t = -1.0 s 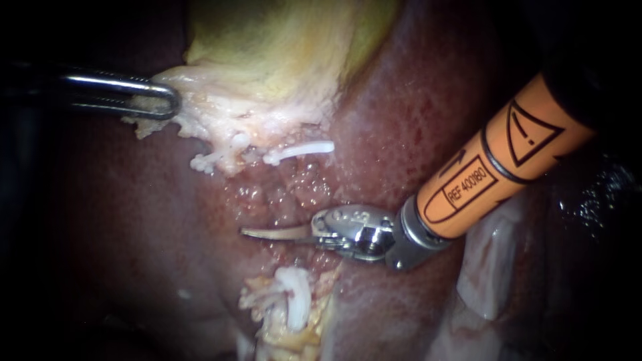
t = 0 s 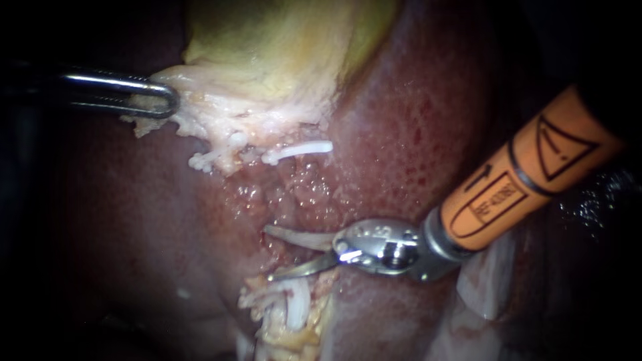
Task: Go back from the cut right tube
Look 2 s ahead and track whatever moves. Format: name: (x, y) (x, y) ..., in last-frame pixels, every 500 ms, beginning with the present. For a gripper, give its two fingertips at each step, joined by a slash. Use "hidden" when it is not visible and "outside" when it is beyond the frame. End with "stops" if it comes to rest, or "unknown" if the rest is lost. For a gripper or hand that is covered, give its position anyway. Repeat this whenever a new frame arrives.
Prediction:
yellow-green gallbladder: (272, 68) (271, 68) (275, 69) (281, 69) (292, 72)
left gripper: (178, 98)/(176, 105) (177, 98)/(175, 105) (183, 104)/(180, 111) (193, 113)/(190, 120) (215, 130)/(212, 138)
right gripper: (265, 230)/(269, 278) (356, 212)/(361, 268) (402, 197)/(406, 255) (419, 182)/(420, 240) (422, 180)/(423, 237)

